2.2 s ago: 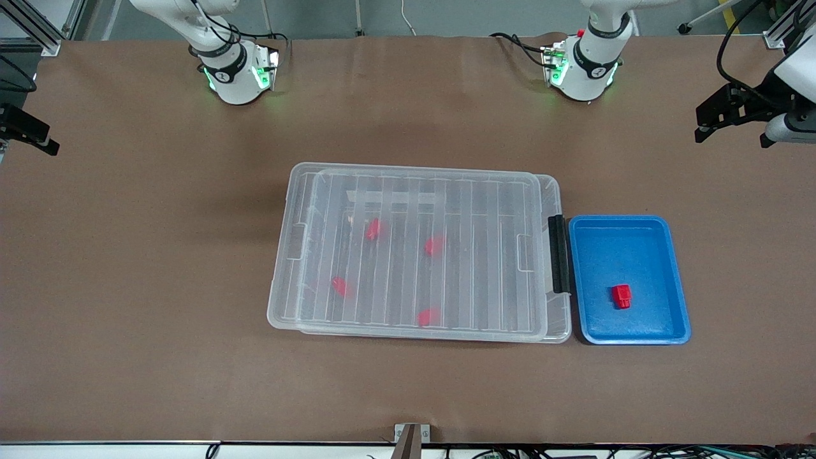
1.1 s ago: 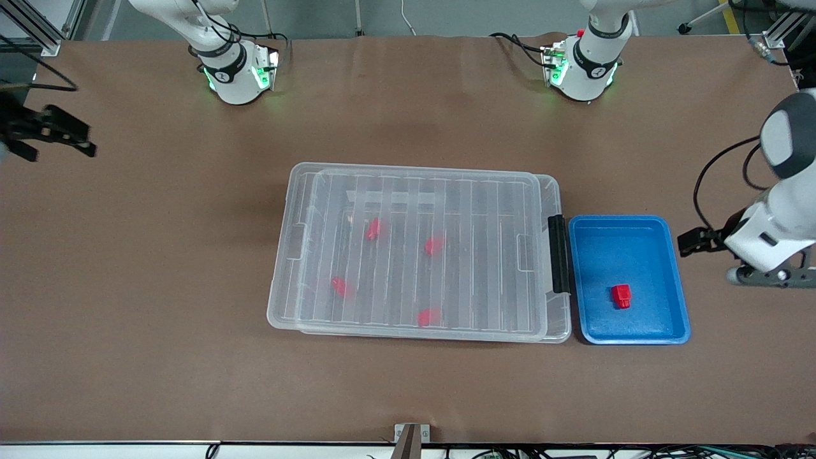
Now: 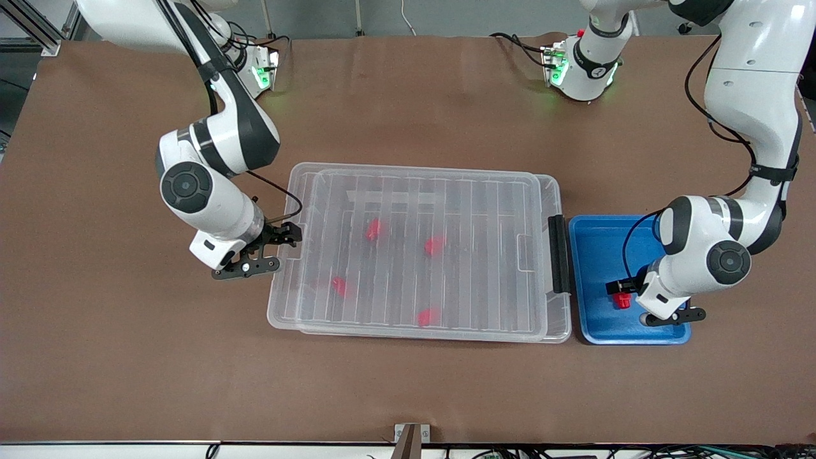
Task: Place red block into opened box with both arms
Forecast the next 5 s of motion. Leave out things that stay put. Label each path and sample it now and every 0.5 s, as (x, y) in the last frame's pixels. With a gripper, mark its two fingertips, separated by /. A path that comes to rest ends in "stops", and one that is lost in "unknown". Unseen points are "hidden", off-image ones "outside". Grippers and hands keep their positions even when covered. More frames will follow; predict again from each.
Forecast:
red block: (621, 296) (621, 296) (625, 295) (625, 278) (613, 249) hidden hidden hidden (488, 249) stops
clear plastic box lid: (411, 251) (411, 251) (398, 251) (368, 250) (345, 249) (335, 249) (325, 249) stops
robot's left gripper: (611, 291)/(643, 286) (608, 293)/(630, 290) (614, 296)/(627, 294) (619, 271)/(633, 270) (578, 235)/(593, 233) (506, 222)/(520, 219) (483, 234)/(495, 233) (481, 244)/(493, 244) (483, 253)/(516, 253) (525, 242)/(570, 235) (606, 226)/(660, 219)
robot's right gripper: (254, 249)/(293, 243) (252, 251)/(291, 244) (240, 254)/(278, 247) (205, 251)/(245, 245) (178, 250)/(218, 243) (160, 250)/(201, 243) (147, 250)/(190, 247) (75, 200)/(126, 204) (3, 143)/(57, 146) (6, 151)/(58, 153) (9, 149)/(60, 152)

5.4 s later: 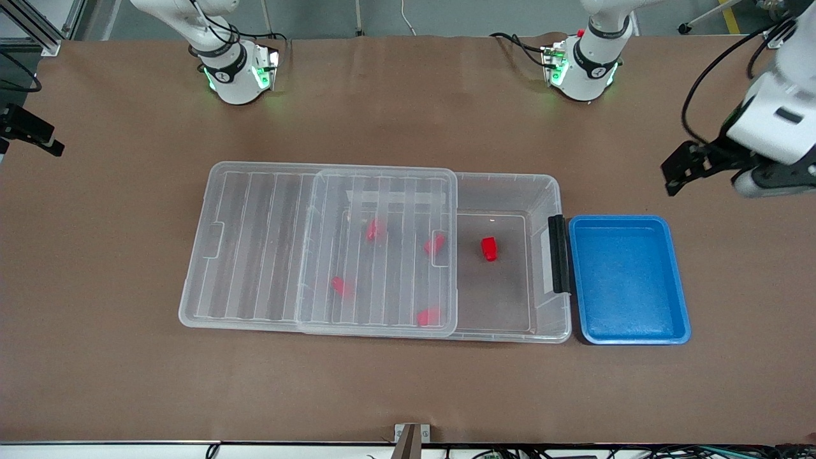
clear plastic box lid: (323, 249) (323, 249) (323, 249) (323, 249) (329, 249) (348, 249) (380, 249) (403, 250) (409, 251) (414, 251) (416, 251)
robot's left gripper: (670, 192)/(730, 187) (717, 154)/(779, 153) (701, 143)/(761, 144) (688, 140)/(746, 143) (688, 140)/(745, 143) (688, 140)/(745, 143) (685, 139)/(743, 142) stops
robot's right gripper: (8, 149)/(60, 152) (29, 167)/(68, 165) (134, 230)/(136, 229) (182, 241)/(182, 241) (198, 241)/(198, 241) (216, 238)/(217, 238) (250, 238)/(250, 238) (279, 239)/(279, 239) (280, 243)/(282, 242) (149, 238)/(176, 236) (18, 151)/(71, 156)

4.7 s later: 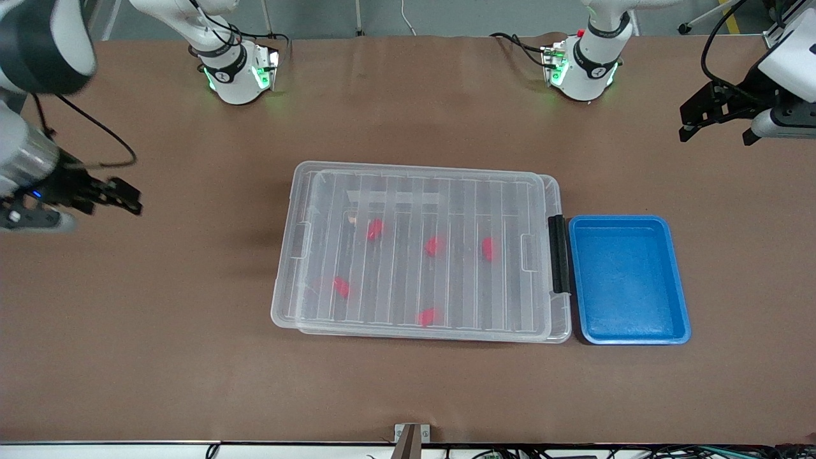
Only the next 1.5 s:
robot's right gripper: (98, 212)/(140, 212) (4, 138)/(58, 144) (5, 139)/(60, 145) (1, 146)/(56, 151)

